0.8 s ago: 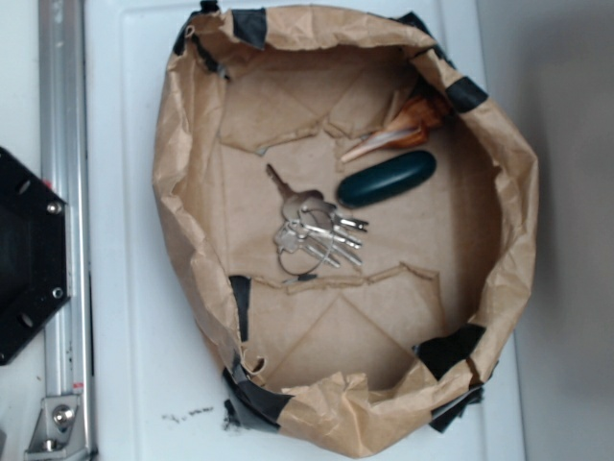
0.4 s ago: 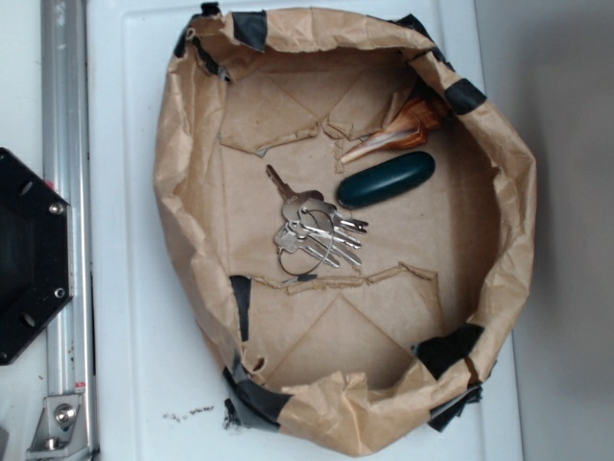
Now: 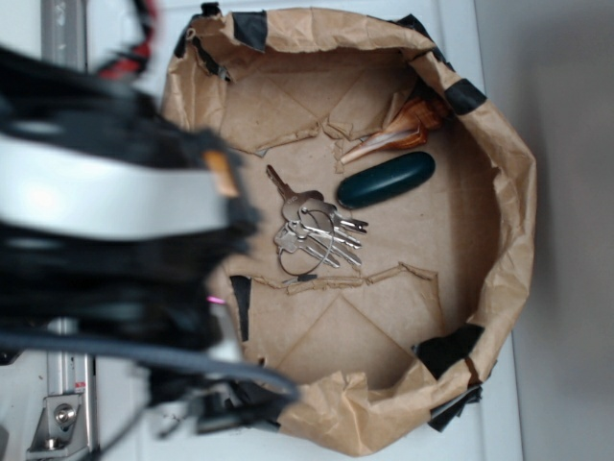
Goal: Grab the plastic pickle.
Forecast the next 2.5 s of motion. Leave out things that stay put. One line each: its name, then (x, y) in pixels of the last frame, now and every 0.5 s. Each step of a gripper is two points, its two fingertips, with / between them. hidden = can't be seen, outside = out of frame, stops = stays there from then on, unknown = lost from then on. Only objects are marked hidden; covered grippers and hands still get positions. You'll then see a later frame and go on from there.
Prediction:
black robot gripper: (187, 211)/(192, 322) (297, 154)/(303, 265) (368, 122)/(377, 226) (380, 129)/(393, 218) (379, 149)/(391, 223) (339, 187)/(347, 229)

